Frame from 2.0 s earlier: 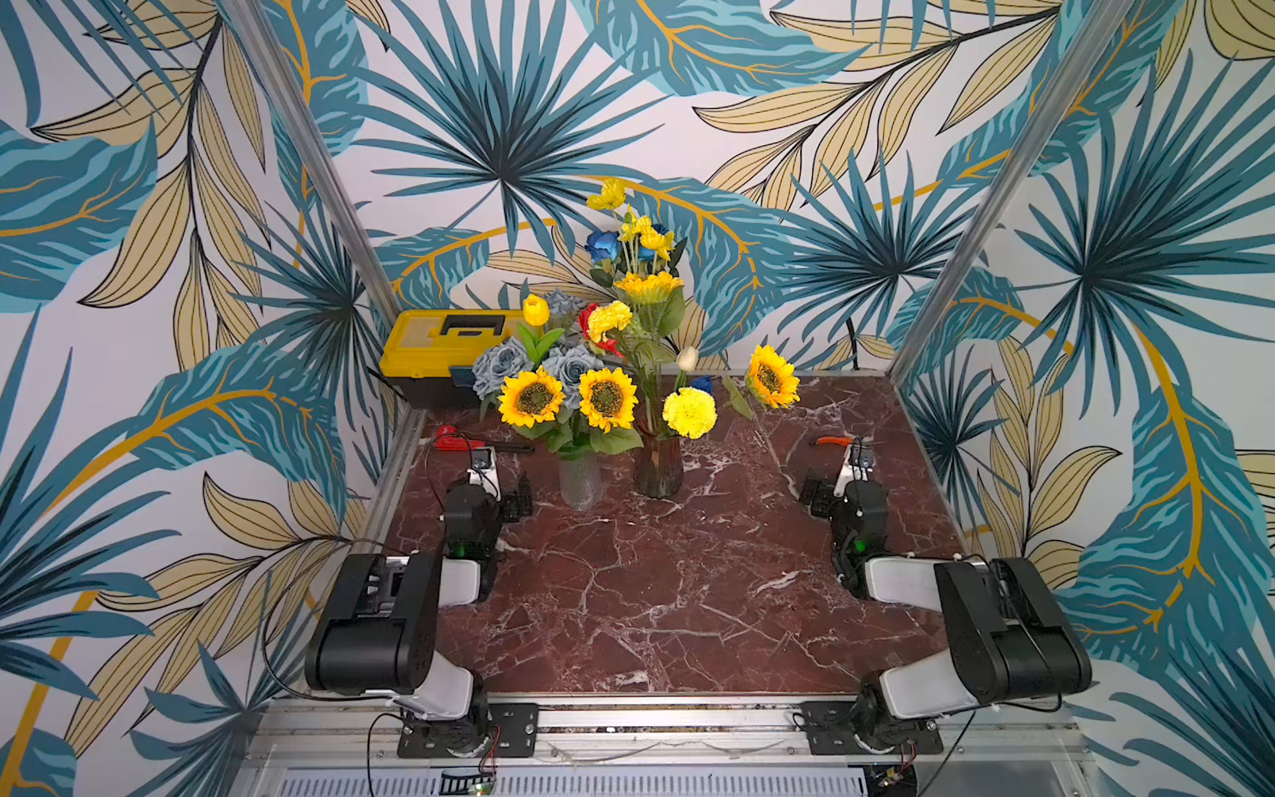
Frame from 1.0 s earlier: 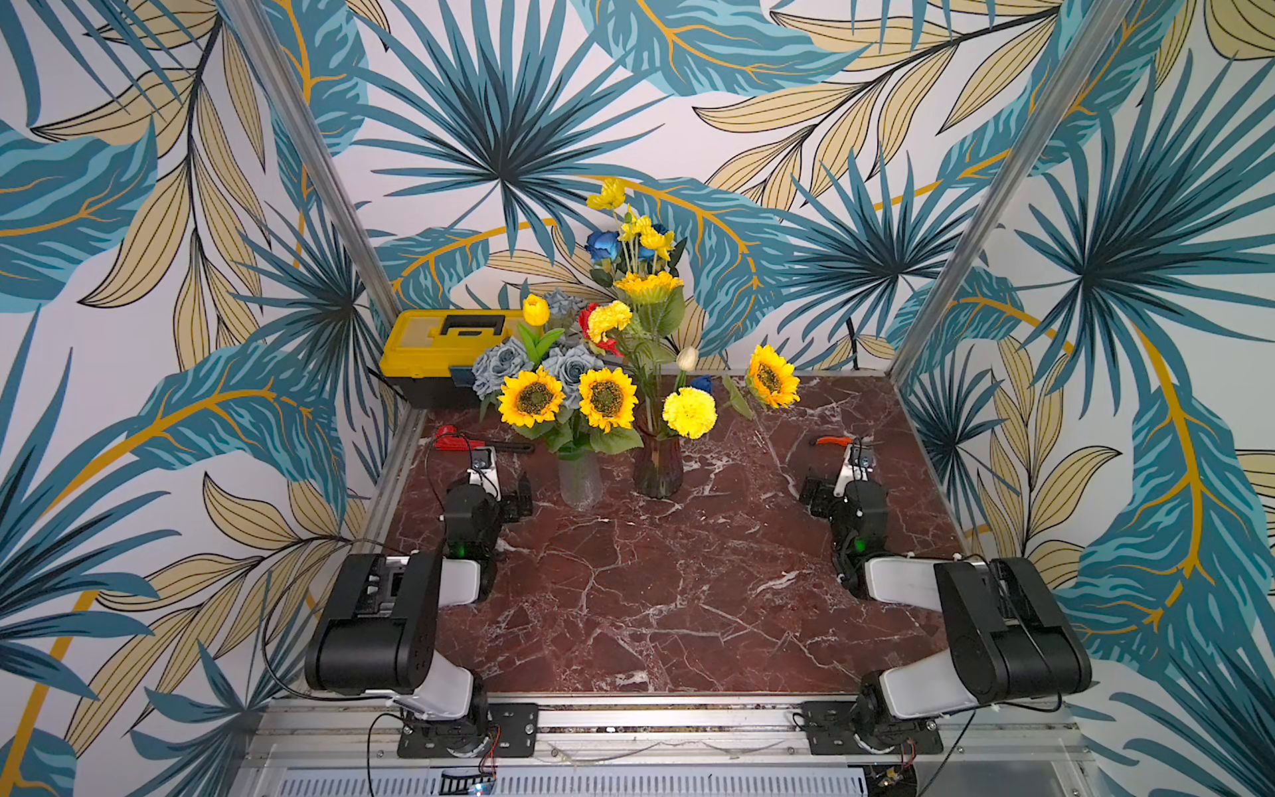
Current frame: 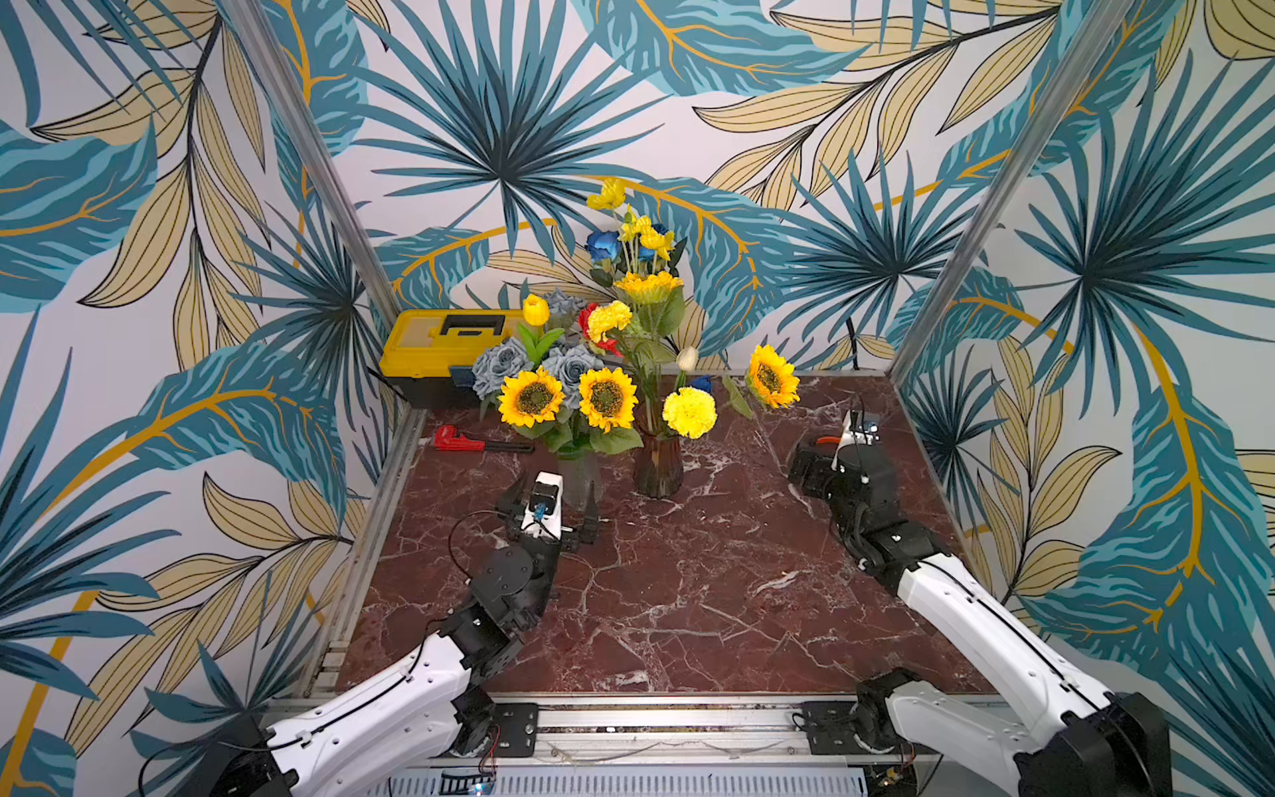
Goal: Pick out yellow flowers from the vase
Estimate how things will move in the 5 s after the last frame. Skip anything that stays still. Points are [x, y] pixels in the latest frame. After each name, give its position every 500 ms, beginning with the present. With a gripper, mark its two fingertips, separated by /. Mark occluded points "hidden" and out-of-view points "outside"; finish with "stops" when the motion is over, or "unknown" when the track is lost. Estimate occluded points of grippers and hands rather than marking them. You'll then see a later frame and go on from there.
left gripper: [530, 472]/[598, 488] [499, 434]/[558, 447] [501, 423]/[557, 436] [514, 421]/[570, 433] [514, 411]/[569, 421] [516, 406]/[569, 416] [514, 404]/[565, 414] [511, 403]/[561, 413] [522, 407]/[555, 414] [532, 409]/[545, 412] [530, 410]/[538, 412]
right gripper: [793, 462]/[833, 460] [779, 474]/[819, 470] [772, 480]/[811, 474] stops

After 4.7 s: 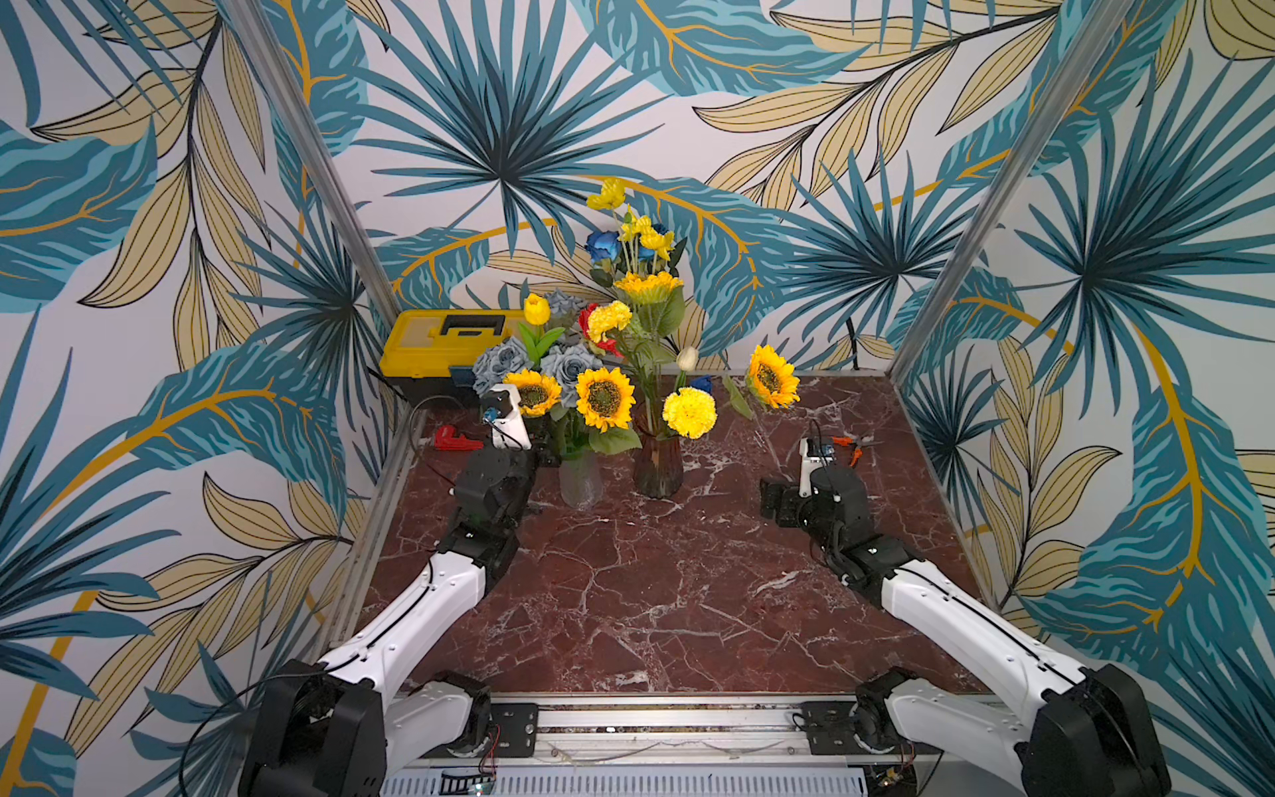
yellow sunflower: [538, 410] [534, 412] [528, 406] [515, 397] [522, 408] [585, 444] [641, 470] [642, 470] [641, 467] [643, 465] [637, 493]
left gripper: [532, 408]/[540, 410] [528, 411]/[536, 413] [523, 407]/[531, 409] [513, 400]/[521, 403] [522, 416]/[529, 421] [582, 452]/[587, 457] [638, 473]/[642, 479] [640, 471]/[644, 477] [638, 465]/[645, 475] [620, 448]/[653, 471] [579, 439]/[622, 456]
right gripper: [763, 478]/[801, 474] [763, 478]/[801, 474] [763, 478]/[801, 474] [762, 478]/[800, 474] [756, 481]/[793, 474] [728, 508]/[757, 489] [677, 556]/[697, 525] [641, 566]/[655, 544] [641, 557]/[647, 549] [641, 554]/[645, 548] [654, 579]/[658, 573]

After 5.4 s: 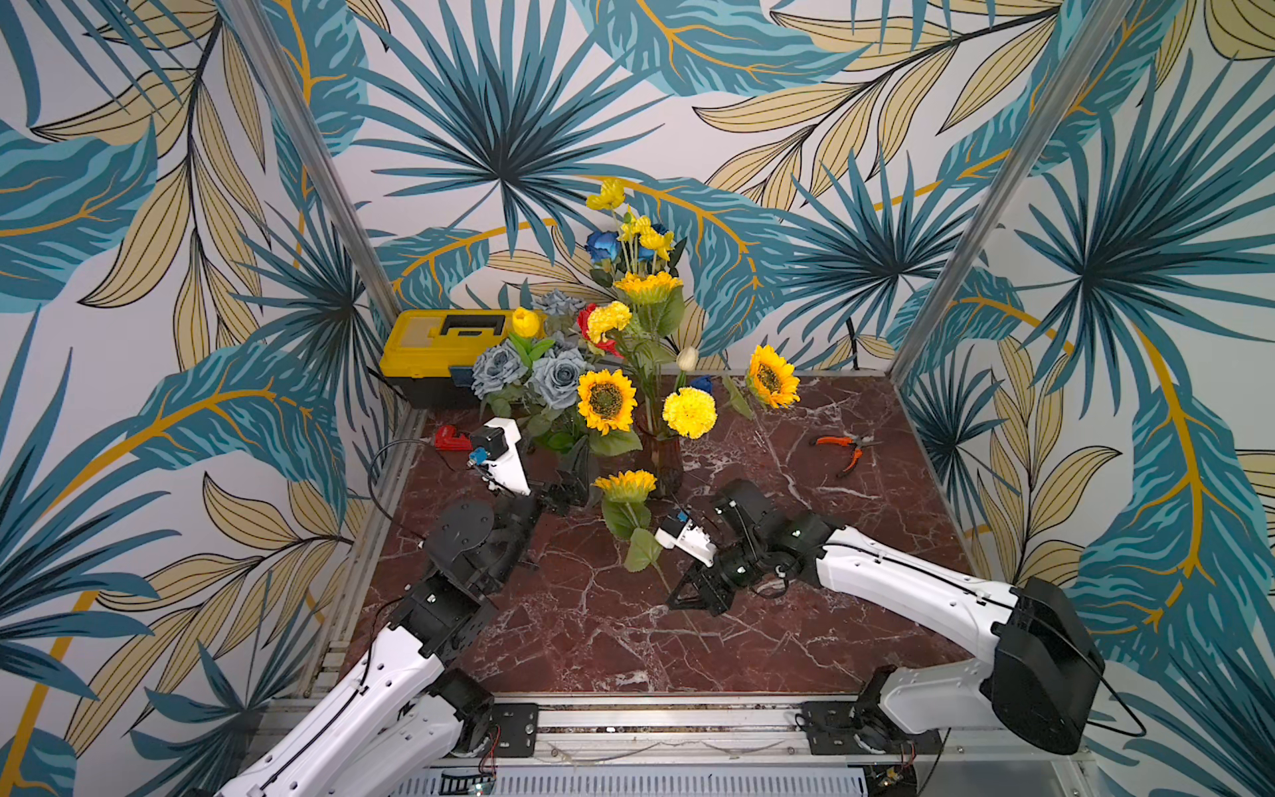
yellow sunflower: [632, 522] [693, 502] [733, 486] stops
left gripper: [542, 434]/[588, 442] [544, 428]/[590, 438] [556, 442]/[596, 448] [564, 447]/[601, 454] [571, 448]/[607, 456] [579, 439]/[617, 447] [580, 427]/[618, 435] [581, 419]/[618, 427] [583, 413]/[617, 420] [596, 414]/[605, 416] [594, 407]/[602, 411]
right gripper: [667, 604]/[671, 598] [705, 582]/[709, 578] [727, 552]/[733, 548] [725, 539]/[735, 531] [721, 531]/[737, 517] [729, 521]/[748, 499] [725, 524]/[745, 502] stops

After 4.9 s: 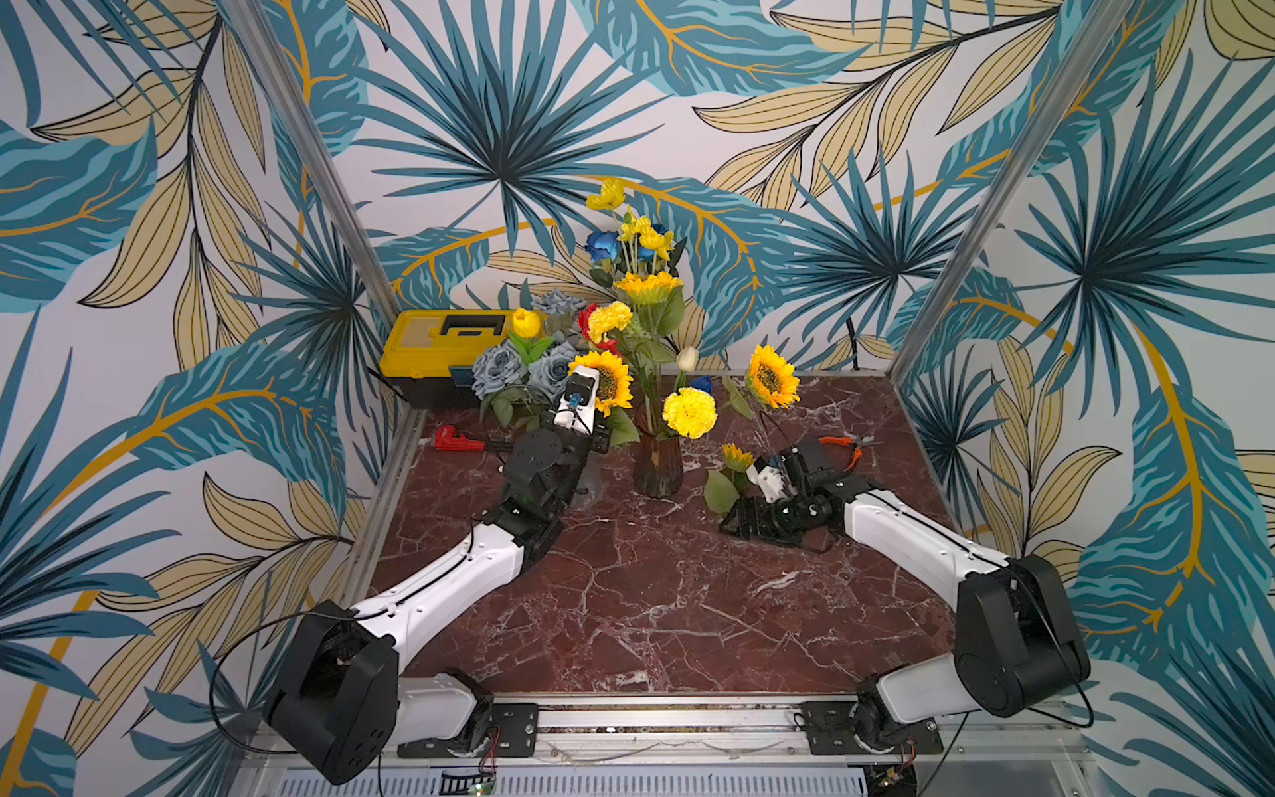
yellow sunflower: [602, 400] [600, 400] [584, 398] [562, 404] [566, 426] [600, 446] [614, 456] [612, 456] [608, 451] [630, 436] [717, 414]
left gripper: [594, 406]/[602, 410] [594, 408]/[602, 412] [580, 406]/[588, 410] [560, 418]/[568, 422] [568, 434]/[574, 440] [602, 444]/[608, 450] [612, 444]/[643, 450] [608, 443]/[640, 450] [599, 441]/[636, 452] [600, 438]/[645, 458] [587, 438]/[639, 462]
right gripper: [719, 530]/[739, 508] [719, 530]/[739, 508] [719, 530]/[739, 508] [719, 529]/[739, 507] [721, 516]/[741, 496] [673, 574]/[689, 528] [630, 562]/[647, 522] [616, 537]/[632, 510] [612, 524]/[617, 515] [638, 514]/[641, 508] [705, 495]/[710, 489]

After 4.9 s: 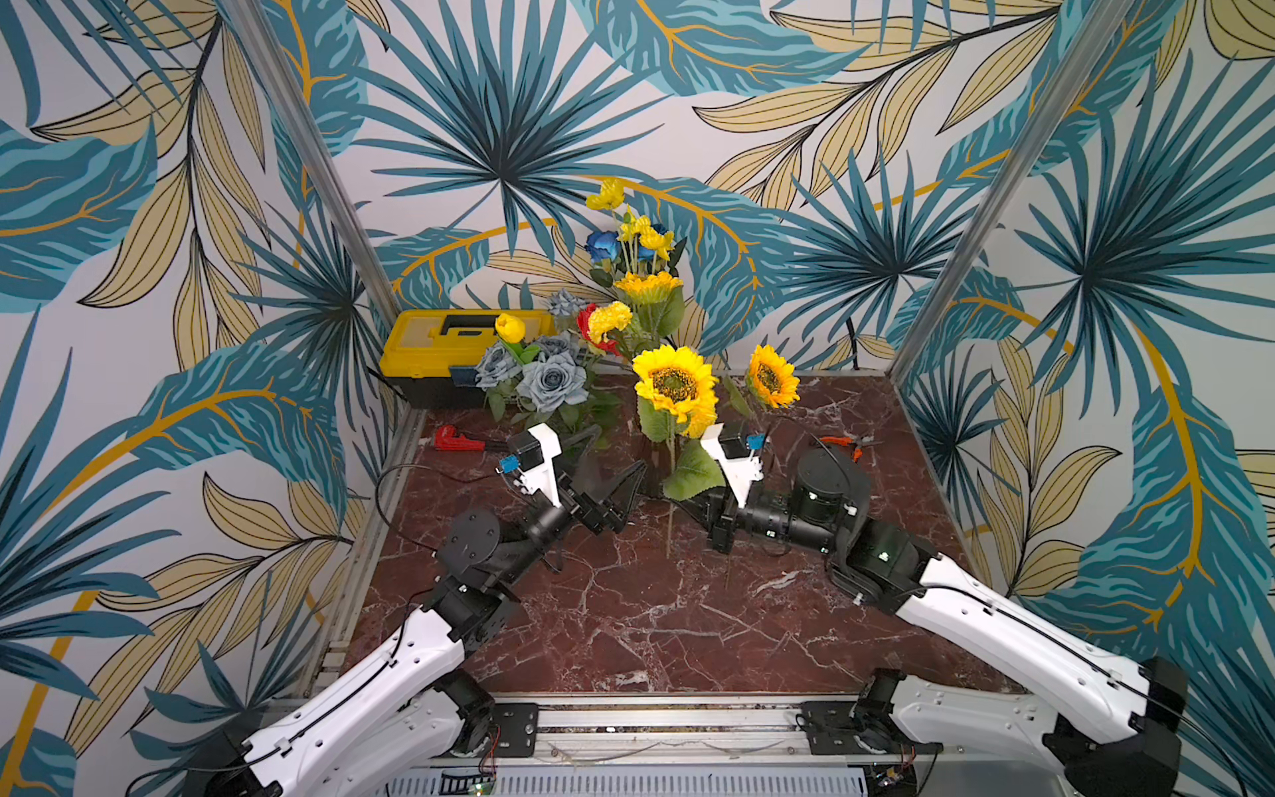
yellow sunflower: [673, 420] [892, 389] [846, 424] [786, 462] [758, 481] [762, 490] stops
left gripper: [592, 436]/[645, 464] [566, 444]/[612, 454] [569, 444]/[613, 454] [571, 446]/[615, 456] [575, 443]/[620, 453] [523, 402]/[572, 408] [465, 361]/[515, 360] [497, 357]/[545, 363] [506, 357]/[551, 363] [509, 355]/[540, 359] [517, 356]/[531, 359]
right gripper: [671, 502]/[675, 496] [839, 464]/[847, 460] [813, 496]/[821, 492] [770, 520]/[777, 516] [748, 530]/[755, 524] [741, 527]/[758, 514] [741, 513]/[764, 496] stops

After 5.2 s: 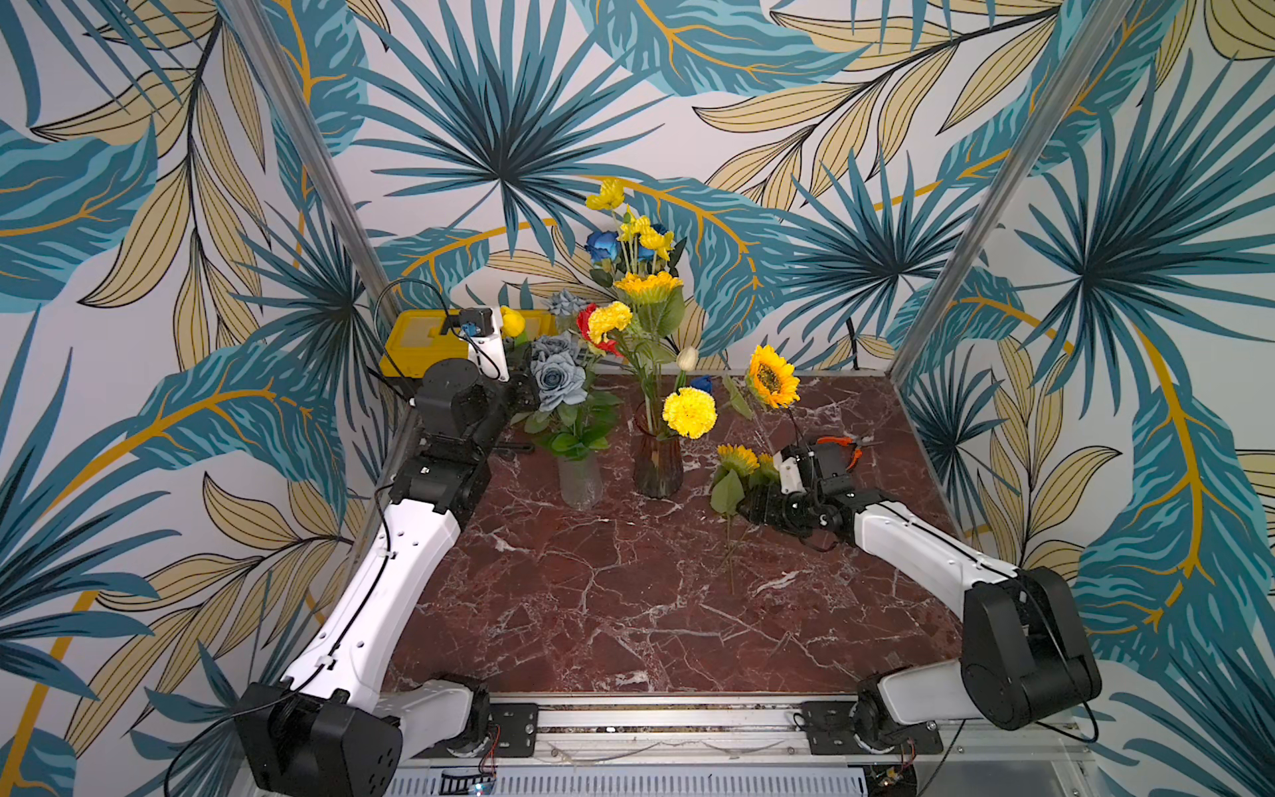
yellow tulip: [526, 359] [524, 341] [521, 325] [517, 315] [513, 306] [560, 363] [619, 448] [651, 482] [652, 482] [664, 475] [717, 441]
left gripper: [520, 357]/[528, 359] [516, 335]/[524, 337] [513, 318]/[521, 320] [512, 309]/[519, 313] [510, 299]/[517, 305] [552, 355]/[558, 361] [611, 438]/[615, 444] [647, 476]/[651, 482] [648, 475]/[652, 482] [648, 471]/[656, 480] [639, 454]/[666, 472]
right gripper: [737, 510]/[761, 492] [737, 510]/[761, 492] [738, 509]/[762, 492] [741, 507]/[766, 490] [744, 505]/[770, 489] [753, 503]/[781, 488] [720, 531]/[748, 504] [670, 577]/[695, 553] [659, 569]/[677, 552] [670, 547]/[678, 541] [702, 522]/[709, 516]

